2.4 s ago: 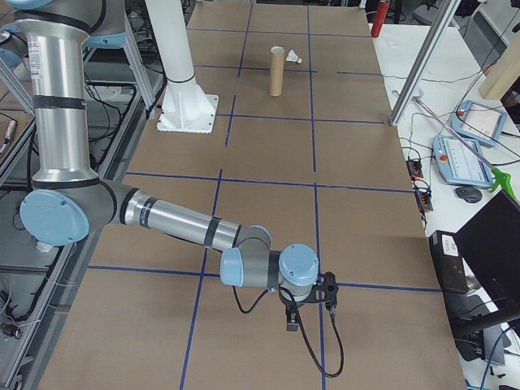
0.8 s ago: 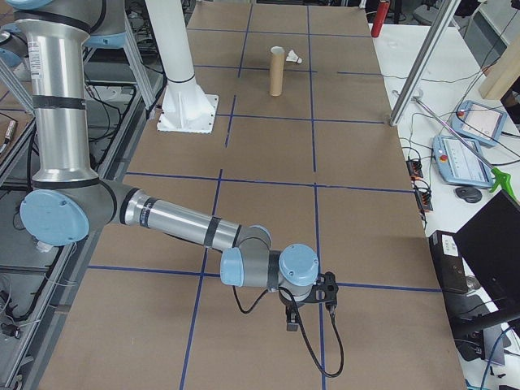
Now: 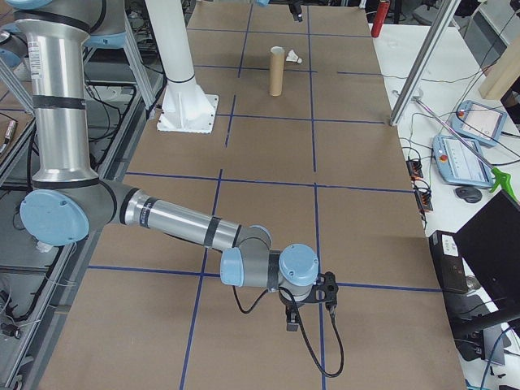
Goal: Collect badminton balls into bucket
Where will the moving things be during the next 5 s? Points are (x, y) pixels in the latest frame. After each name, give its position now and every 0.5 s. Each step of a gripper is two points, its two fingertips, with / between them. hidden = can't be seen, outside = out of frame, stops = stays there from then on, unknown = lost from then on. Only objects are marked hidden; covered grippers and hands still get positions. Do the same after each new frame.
white shuttlecock: (293, 57) (293, 57) (294, 57) (294, 57) (295, 57) (293, 55) (290, 50) (295, 40) (299, 31) (291, 29) (284, 29)
left gripper (far arm, black fingers): (296, 20)/(301, 21) (290, 36)/(299, 33) (288, 47)/(298, 43) (291, 49)/(298, 46) (294, 52)/(298, 50) (293, 51)/(296, 50) (291, 47)/(293, 46) (296, 38)/(299, 37) (301, 29)/(303, 28) (294, 29)/(296, 27) (288, 29)/(289, 28)

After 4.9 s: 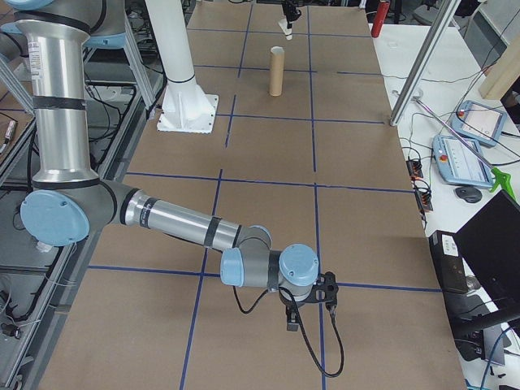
white shuttlecock: (285, 28) (281, 32) (276, 36) (276, 42) (278, 50) stops
left gripper (far arm, black fingers): (288, 28)/(290, 27) (284, 33)/(286, 31) (280, 38)/(282, 36) (280, 41)/(280, 36) (282, 44)/(277, 34) (291, 38)/(288, 30) (300, 30)/(301, 24) outside outside outside outside

